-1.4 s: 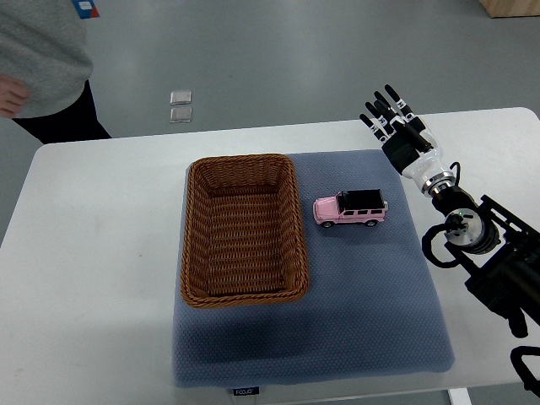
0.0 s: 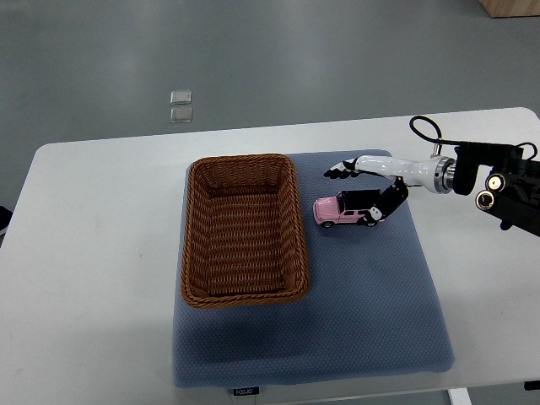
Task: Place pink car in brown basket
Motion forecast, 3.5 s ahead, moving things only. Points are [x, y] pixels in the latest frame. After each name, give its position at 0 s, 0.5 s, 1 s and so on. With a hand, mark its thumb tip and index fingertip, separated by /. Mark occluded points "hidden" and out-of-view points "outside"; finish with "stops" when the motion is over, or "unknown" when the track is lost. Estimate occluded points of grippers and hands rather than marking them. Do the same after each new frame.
pink toy car: [350, 208] [353, 180] [356, 151] [313, 151] [240, 189] [235, 214] [242, 223] [242, 223]
black and white robot hand: [366, 221]/[326, 175] [370, 193]/[332, 152] [374, 164]/[338, 130] [332, 163]/[298, 133] [257, 200]/[226, 168] [251, 217]/[219, 176] [291, 177]/[269, 138] [374, 78]/[391, 65]

